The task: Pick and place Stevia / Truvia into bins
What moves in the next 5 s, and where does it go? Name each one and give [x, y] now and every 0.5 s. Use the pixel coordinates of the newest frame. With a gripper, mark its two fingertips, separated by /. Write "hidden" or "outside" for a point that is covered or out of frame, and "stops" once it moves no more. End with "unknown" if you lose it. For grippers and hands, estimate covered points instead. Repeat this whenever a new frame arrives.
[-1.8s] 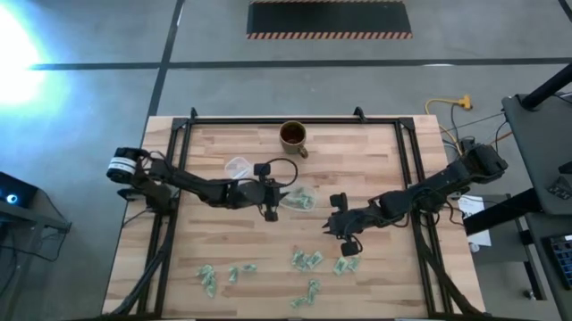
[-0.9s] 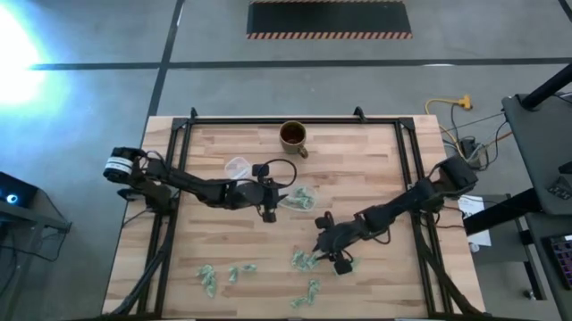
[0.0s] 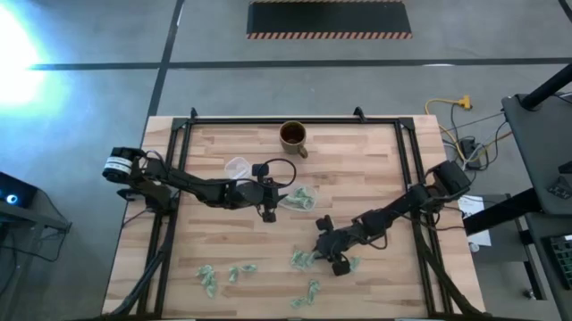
green sweetener packet: [313, 259] [312, 237] [311, 215] [309, 196] [301, 192] stops
green sweetener packet: [248, 267] [248, 267] [248, 267] [248, 267] [248, 267] [248, 267] [248, 267] [248, 267] [253, 255] [258, 242] [277, 203]
robot's left gripper: [285, 184]/[287, 192] [285, 184]/[287, 192] [285, 184]/[287, 192] [271, 187]/[272, 195] [258, 226]/[257, 234] [249, 248]/[247, 256] [246, 249]/[245, 257] [246, 267]/[244, 275] [246, 263]/[245, 268] [257, 249]/[257, 249] [274, 197]/[274, 197]
robot's right gripper: [316, 257]/[314, 251] [316, 254]/[316, 253] [314, 222]/[314, 222] [312, 193]/[312, 193] [306, 191]/[306, 190] [302, 195]/[302, 189] [303, 220]/[301, 212] [304, 220]/[302, 213] [304, 220]/[303, 214] [306, 218]/[305, 213] [312, 216]/[312, 212]

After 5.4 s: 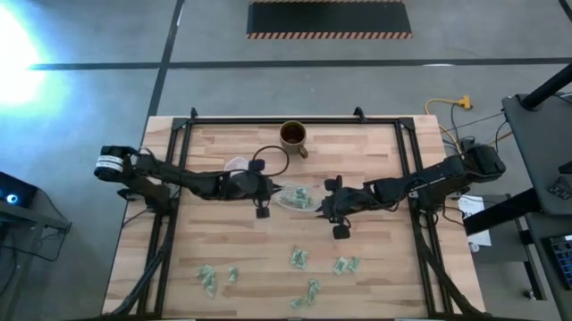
green sweetener packet: [233, 275] [233, 275] [233, 275] [233, 275] [233, 275] [233, 275] [233, 275] [233, 275] [233, 275] [235, 271] [246, 249]
robot's left gripper: [281, 187]/[281, 187] [286, 190]/[286, 190] [288, 189]/[288, 190] [284, 189]/[284, 198] [250, 224]/[249, 234] [237, 255]/[235, 265] [233, 264]/[231, 271] [235, 267]/[233, 273] [234, 266]/[233, 273] [235, 268]/[235, 268] [247, 249]/[247, 249]

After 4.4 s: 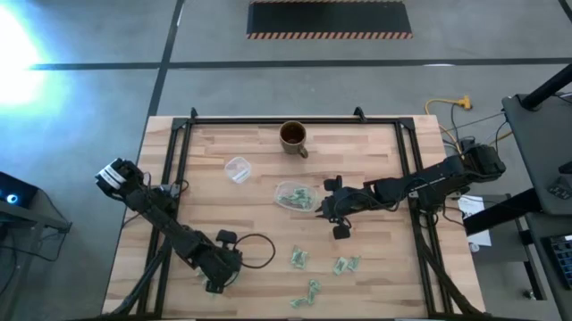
green sweetener packet: [232, 276] [244, 253] [265, 221] [282, 192] [287, 191] stops
robot's left gripper: [235, 267]/[234, 270] [243, 256]/[243, 256] [265, 213]/[265, 213] [280, 186]/[280, 186] [283, 183]/[283, 183] [284, 182]/[286, 187] [282, 185]/[283, 193] stops
robot's right gripper: [317, 216]/[316, 213] [317, 216]/[316, 213] [317, 216]/[316, 213] [317, 216]/[317, 213] [318, 216]/[317, 213] [318, 216]/[317, 213] [319, 237]/[318, 234] [336, 256]/[335, 253] [340, 268]/[338, 264] stops

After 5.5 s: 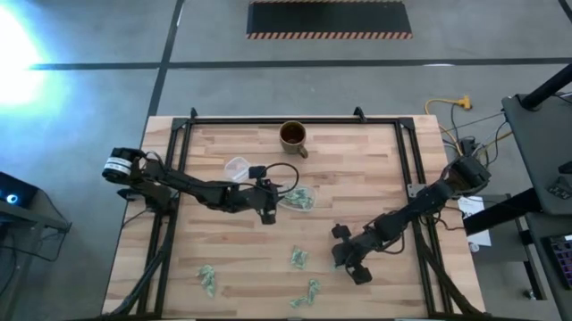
green sweetener packet: [338, 263] [319, 226] [309, 207] [302, 196] stops
green sweetener packet: hidden [355, 264] [355, 264] [355, 264] [355, 264] [355, 264] [355, 264] [355, 264] [355, 264] [356, 262] [346, 243]
robot's left gripper: [282, 186]/[283, 193] [280, 185]/[281, 193] [271, 187]/[272, 195] stops
robot's right gripper: [337, 265]/[337, 265] [316, 222]/[316, 222] [307, 195]/[307, 195] [304, 195]/[304, 194] [309, 206]/[309, 198] [334, 244]/[332, 237] [350, 261]/[348, 255] [356, 260]/[355, 252] [355, 261]/[354, 254] [356, 258]/[355, 254] [345, 251]/[345, 250]

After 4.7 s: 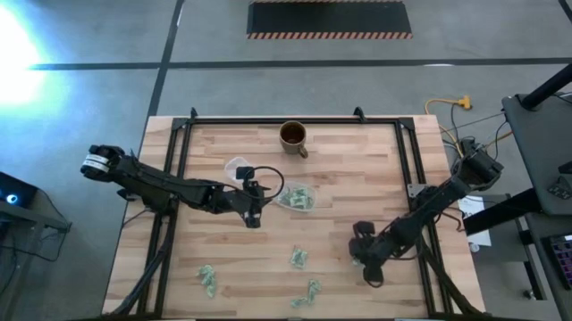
green sweetener packet: [357, 260] [339, 232] [322, 206] [312, 192] [310, 192] [308, 193] stops
green sweetener packet: [204, 270] [204, 270] [204, 270] [204, 270] [204, 270] [204, 270] hidden [204, 270] [204, 270] [210, 265] [228, 246]
robot's left gripper: [270, 189]/[271, 197] [270, 189]/[271, 197] [270, 189]/[271, 197] [270, 189]/[271, 197] [270, 189]/[271, 197] [243, 229]/[242, 237] [217, 261]/[217, 270] [203, 267]/[204, 275] [200, 266]/[201, 274] [202, 261]/[202, 261] [234, 224]/[234, 224]
robot's right gripper: [355, 257]/[355, 256] [336, 233]/[336, 232] [318, 202]/[318, 202] [310, 190]/[310, 190] [309, 194]/[310, 188] [308, 197]/[309, 189] [307, 201]/[308, 194] [305, 204]/[305, 198] [305, 204]/[305, 198] stops

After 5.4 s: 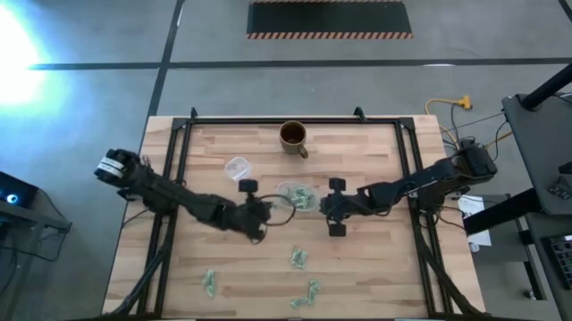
robot's left gripper: [271, 202]/[271, 203] [288, 191]/[288, 192] [293, 191]/[293, 192] [292, 188]/[293, 197] [255, 217]/[255, 227] [223, 255]/[223, 265] [209, 268]/[210, 278] [208, 273]/[209, 283] [206, 275]/[208, 285] [200, 269]/[201, 273] [211, 264]/[211, 264]
robot's right gripper: [320, 210]/[320, 206] [331, 212]/[331, 209] [332, 211]/[332, 208] [332, 211]/[332, 208] [331, 211]/[331, 208] [327, 211]/[327, 208] [326, 211]/[326, 209] stops

